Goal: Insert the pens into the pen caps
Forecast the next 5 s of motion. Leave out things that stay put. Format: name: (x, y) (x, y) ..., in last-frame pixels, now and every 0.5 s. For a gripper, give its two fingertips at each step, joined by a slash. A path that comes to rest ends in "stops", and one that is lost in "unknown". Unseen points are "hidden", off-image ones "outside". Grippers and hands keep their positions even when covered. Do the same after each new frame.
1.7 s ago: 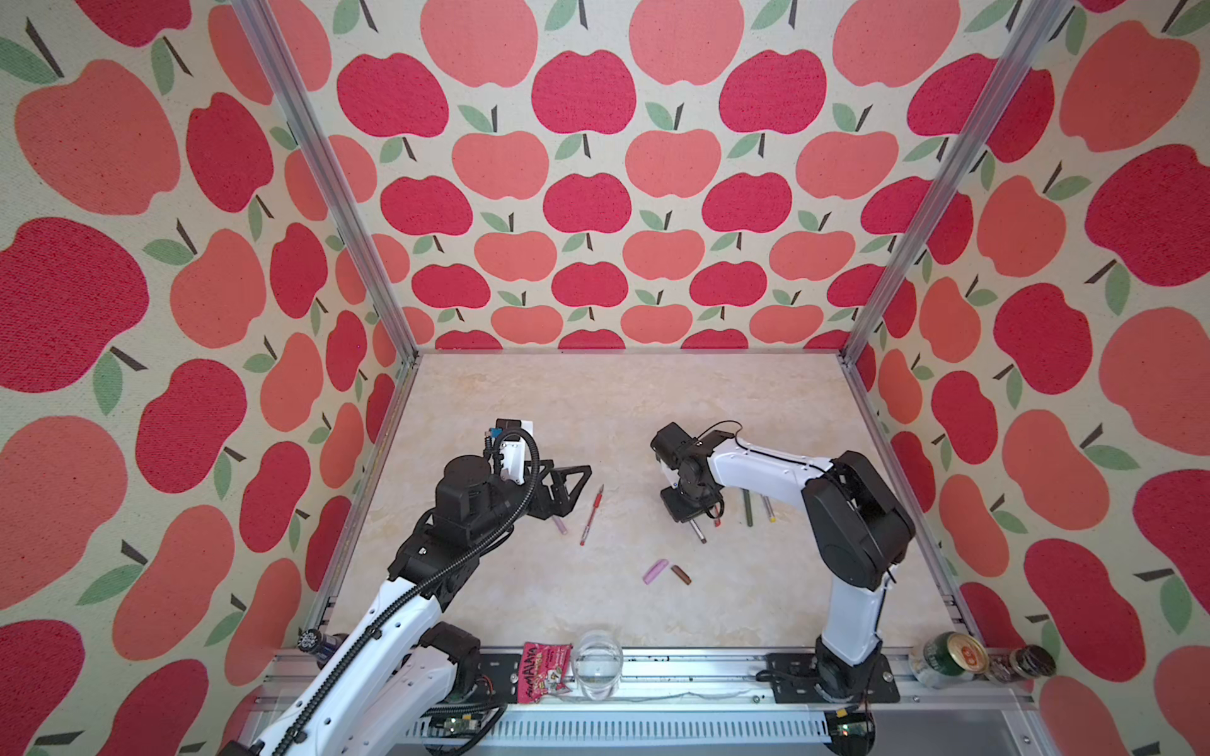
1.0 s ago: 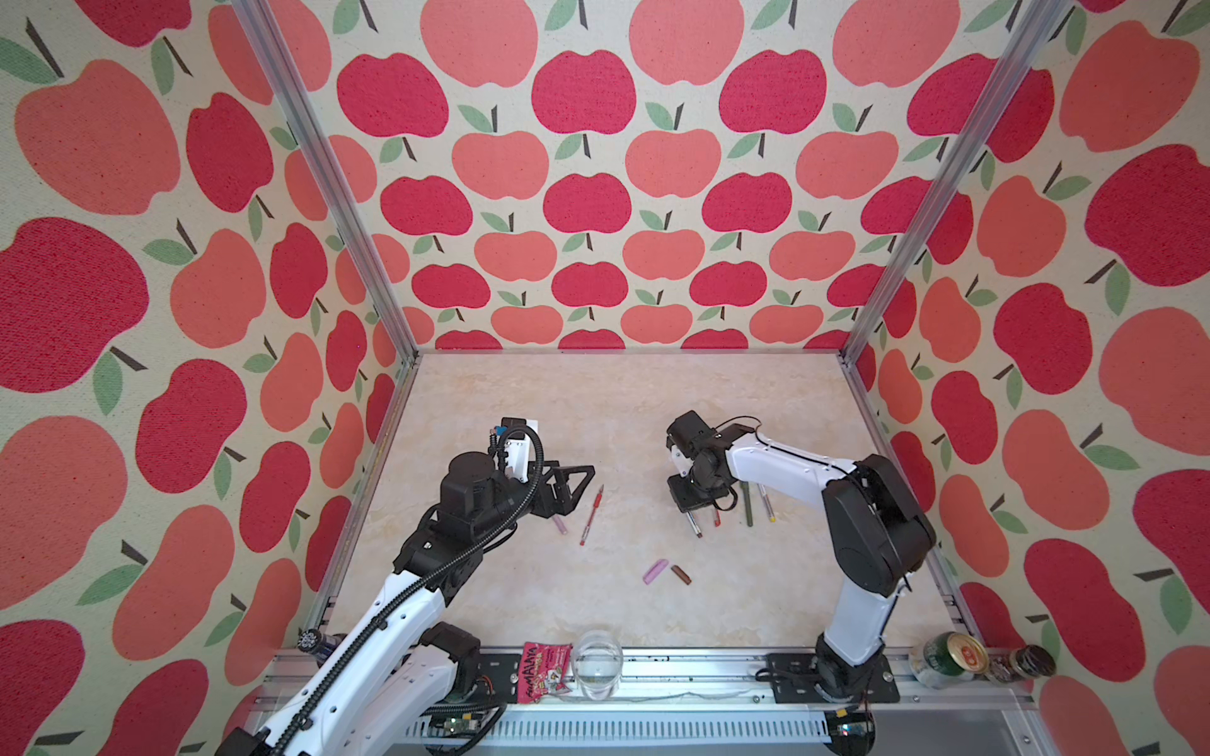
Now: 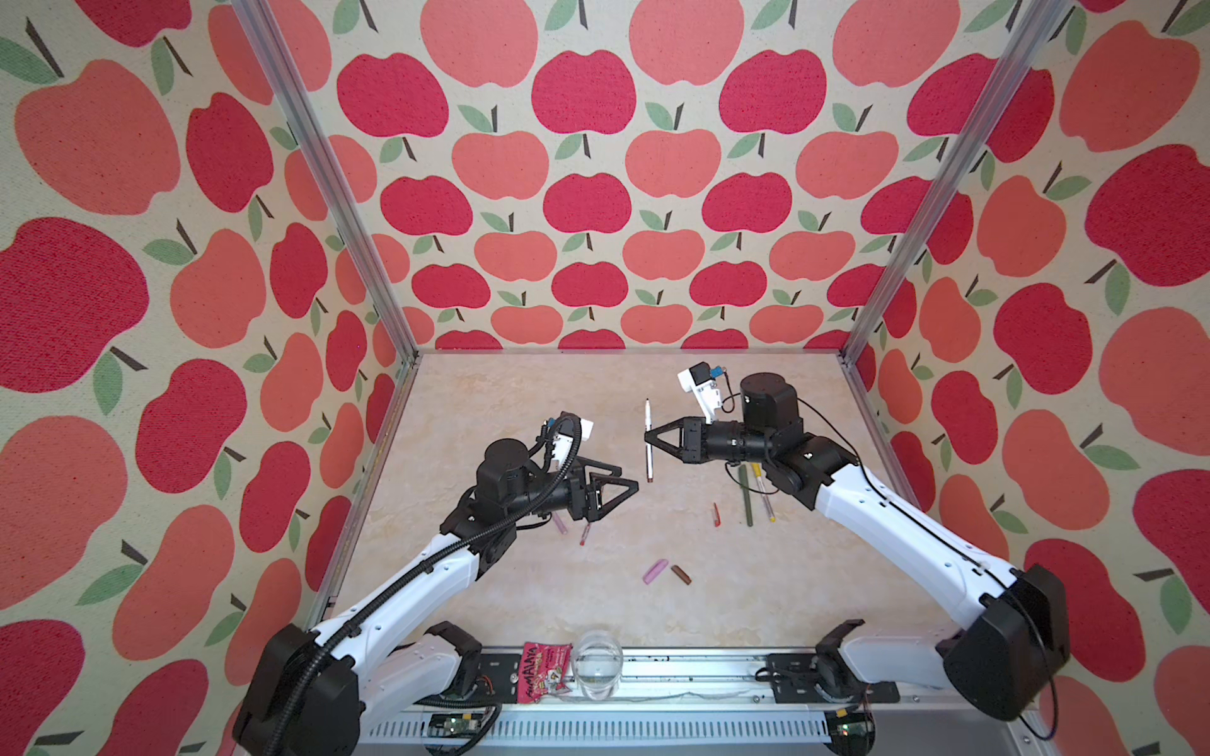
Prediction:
white pen: (648, 440) (640, 445) (635, 448) (635, 448) (625, 449) (618, 456) (612, 465) (606, 473) (622, 484) (643, 497) (659, 500)
brown pen cap: (681, 575) (681, 575) (681, 575) (681, 575) (681, 575) (681, 575) (681, 575) (681, 575) (697, 517) (718, 446) (687, 432)
robot's left gripper: (621, 472)/(637, 486) (636, 467)/(646, 475) (639, 467)/(646, 472) (643, 469)/(645, 470) (635, 470)/(637, 471) (612, 487)/(615, 488) (610, 495)/(612, 497) (610, 495)/(613, 496) (618, 499)/(621, 501) (644, 518)/(646, 519) (660, 522)/(663, 524)
robot's right gripper: (646, 436)/(648, 436) (635, 444)/(637, 444) (633, 445)/(635, 445) (633, 446)/(635, 445) (640, 455)/(647, 453) (674, 541)/(687, 537) (681, 579)/(694, 570) (678, 573)/(683, 570) (680, 552)/(685, 549) (717, 440)/(721, 442) (682, 423)/(685, 425)

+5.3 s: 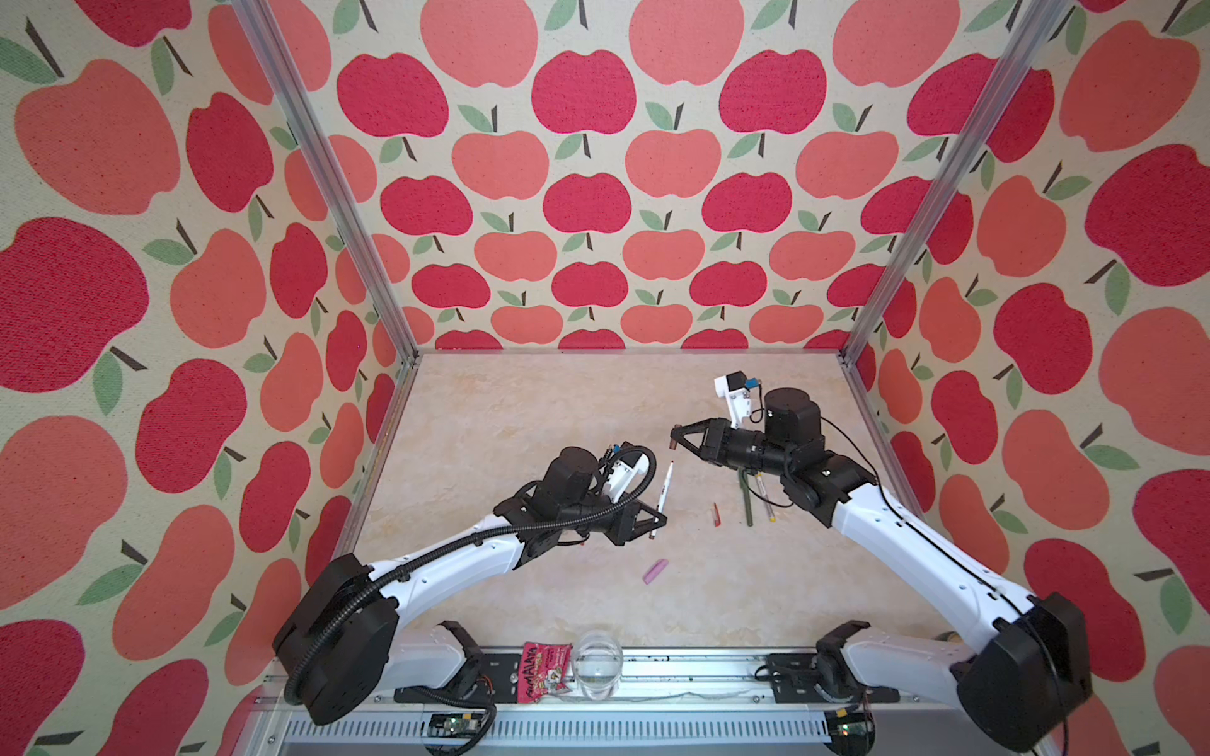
white pen: (662, 499) (662, 499) (662, 498) (663, 498) (663, 497) (660, 495) (651, 484) (647, 469) (643, 461) (628, 429) (651, 455)
brown pen cap: (673, 438) (673, 446) (672, 449) (672, 452) (671, 454) (666, 456) (659, 449) (652, 435) (650, 429) (630, 395) hidden
robot's left gripper: (662, 519)/(665, 521) (662, 517)/(665, 519) (662, 516)/(665, 518) (664, 515)/(667, 517) (664, 512)/(667, 514) (661, 510)/(664, 512) (653, 496)/(656, 499) (647, 480)/(650, 482) (643, 472)/(646, 474) (634, 445)/(637, 447) (638, 491)/(642, 492)
robot's right gripper: (672, 433)/(675, 434) (672, 440)/(675, 442) (670, 444)/(673, 445) (672, 447)/(675, 448) (670, 450)/(672, 451) (666, 457)/(669, 457) (657, 449)/(660, 449) (648, 437)/(651, 437) (645, 433)/(648, 434) (649, 461)/(657, 461) (699, 476)/(713, 477)

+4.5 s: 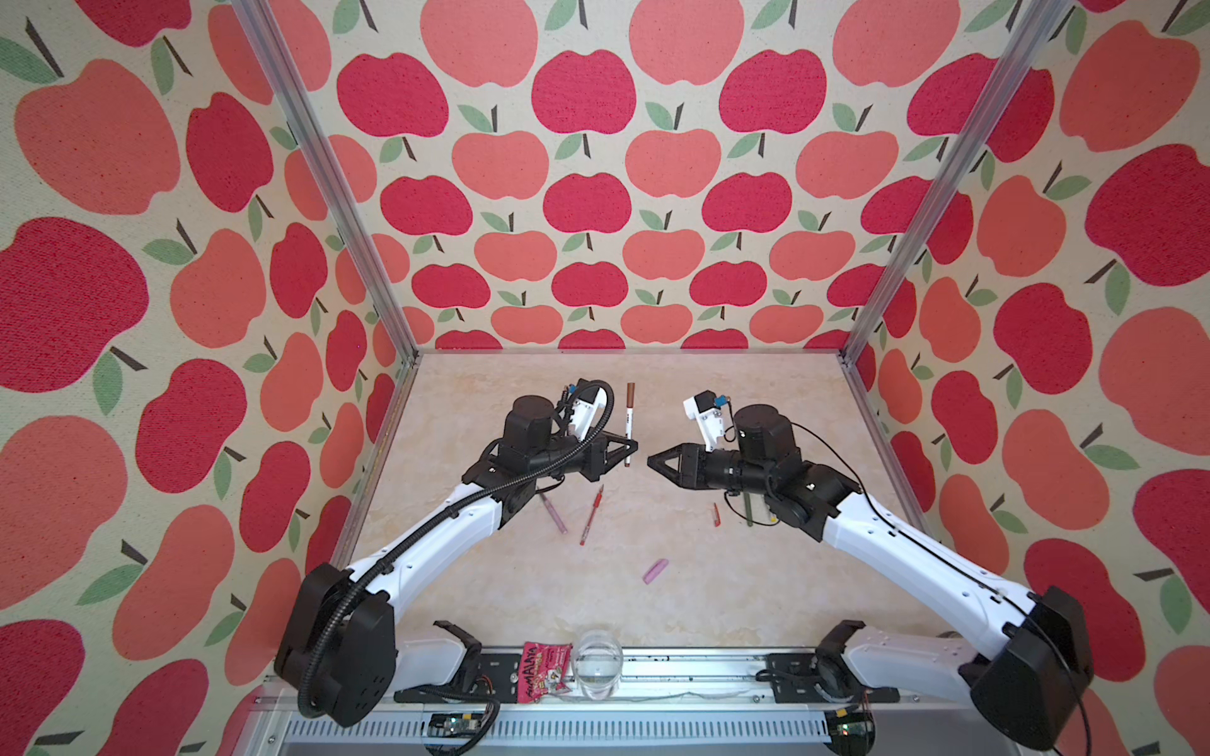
white pen: (628, 429) (651, 455) (674, 481) (689, 496) (692, 493) (700, 494) (717, 500) (734, 507) (730, 503) stops
robot's left gripper: (634, 445)/(637, 447) (638, 491)/(642, 492) (671, 518)/(675, 518) (695, 505)/(699, 505) (699, 505)/(703, 505) (695, 498)/(707, 499) (646, 502)/(664, 502) (631, 498)/(650, 498) (627, 497)/(646, 497) stops
robot's right gripper: (649, 461)/(657, 461) (699, 476)/(713, 477) (699, 481)/(716, 482) (686, 487)/(702, 489) (685, 481)/(697, 482) (692, 473)/(696, 474) (724, 484)/(729, 484) (727, 502)/(732, 501) (722, 494)/(727, 494) stops

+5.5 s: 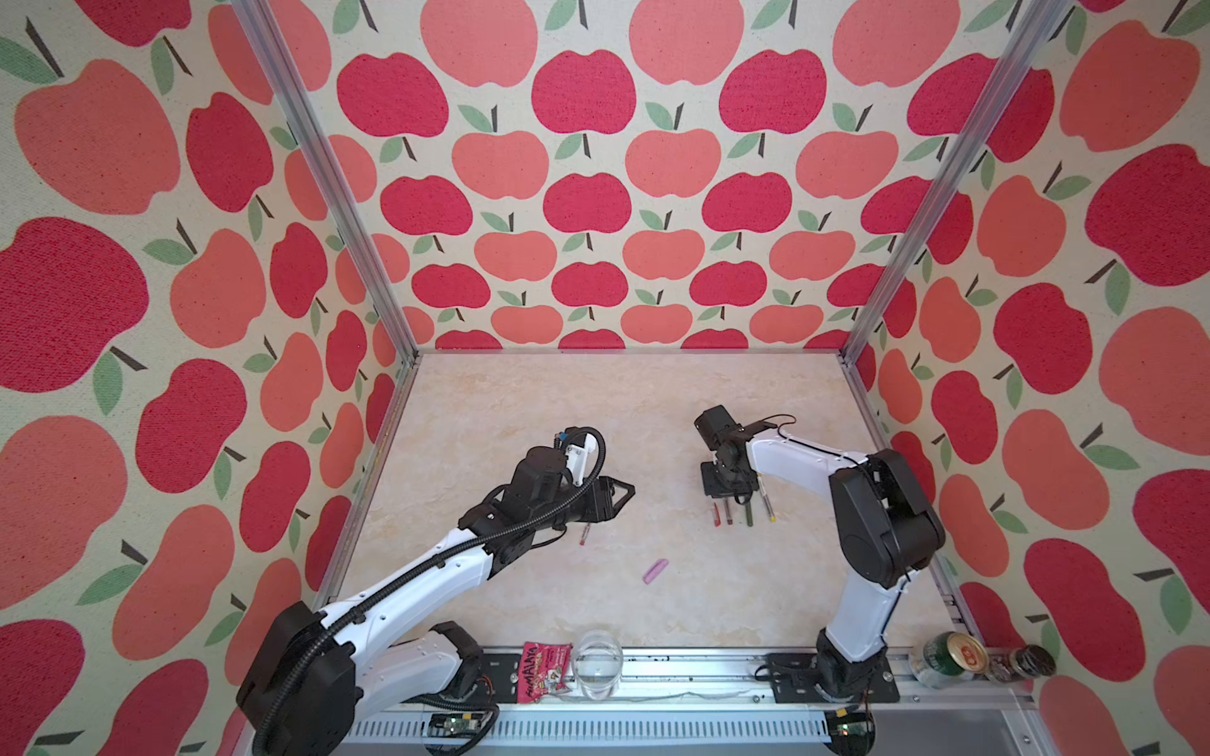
red pen: (592, 516) (592, 516) (592, 516) (592, 516) (592, 516) (609, 504) (637, 484) (652, 476) (653, 476) (651, 476) (637, 476)
robot's left gripper: (613, 491)/(633, 490) (589, 486)/(613, 484) (576, 519)/(604, 516) (577, 530)/(598, 532) (584, 525)/(589, 525) (602, 523)/(606, 523) (641, 491)/(644, 491) (651, 490)/(653, 490) (652, 488)/(655, 488) (652, 489)/(655, 489) (641, 487)/(645, 487)
robot's right gripper: (717, 491)/(730, 489) (704, 471)/(721, 468) (694, 497)/(711, 494) (697, 490)/(715, 486) (697, 489)/(715, 485) (698, 481)/(718, 480) (669, 461)/(687, 468) (650, 462)/(663, 469) (647, 458)/(649, 459) (642, 460)/(645, 462) (661, 461)/(674, 463)

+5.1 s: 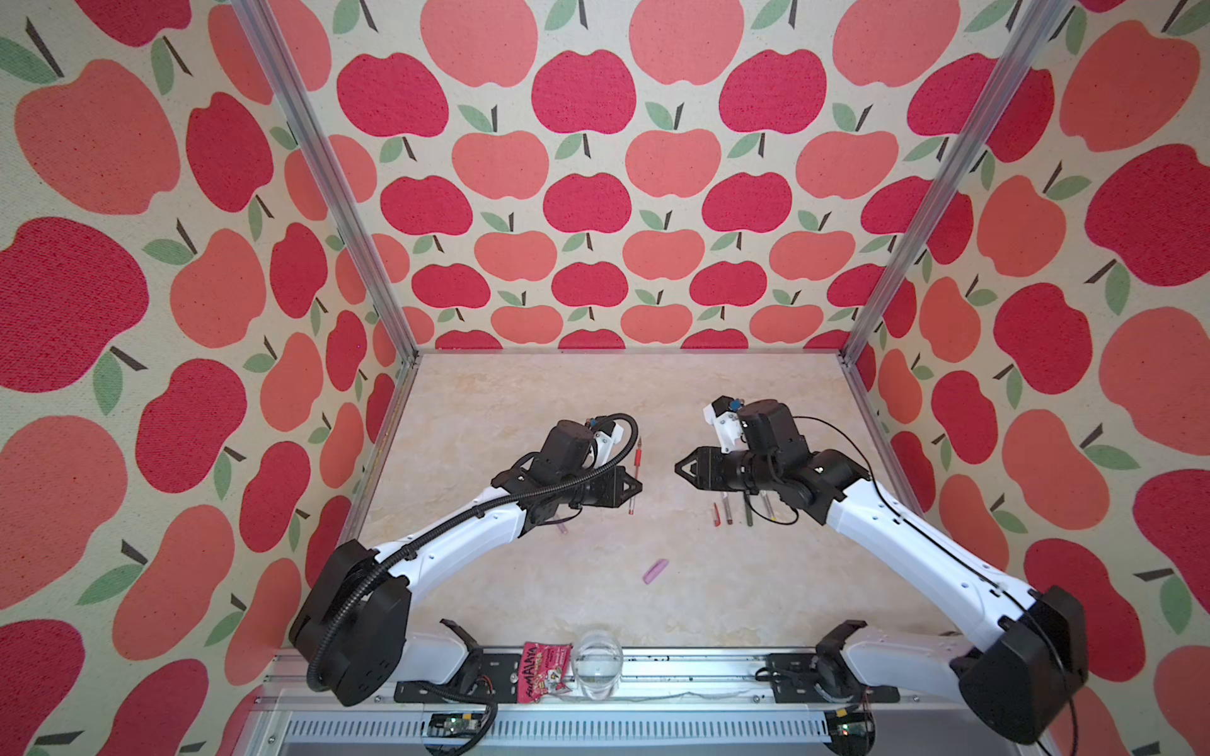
red pen cap: (717, 514) hidden hidden hidden hidden (688, 497) hidden hidden (681, 486) stops
robot's right gripper: (676, 468)/(692, 470) (697, 523)/(722, 523) (697, 527)/(724, 527) (690, 524)/(716, 523) (659, 487)/(683, 487) (664, 496)/(690, 496) (660, 512)/(688, 512) (662, 490)/(689, 492) (669, 480)/(688, 480) (680, 481)/(685, 480) (683, 483)/(687, 483)

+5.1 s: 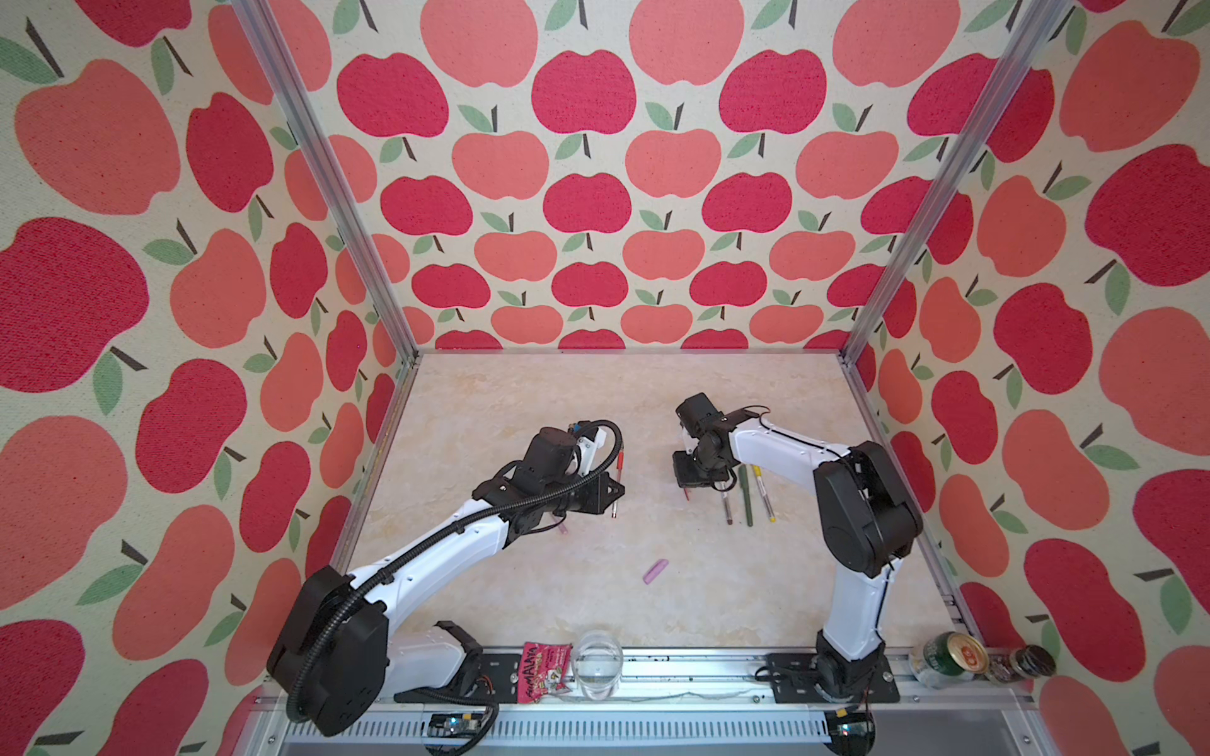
red pen: (618, 480) (624, 485) (641, 487) (651, 488) stops
red pen cap: (684, 490) (686, 484) (691, 446) (681, 432) (668, 427) (664, 433) stops
robot's left gripper: (619, 491)/(623, 491) (625, 497)/(628, 498) (643, 501)/(646, 501) (658, 497)/(661, 498) stops
robot's right gripper: (684, 483)/(688, 482) (686, 478)/(690, 478) (693, 435)/(696, 436) (691, 411)/(694, 413) (673, 414)/(676, 415) (667, 423)/(669, 425) stops

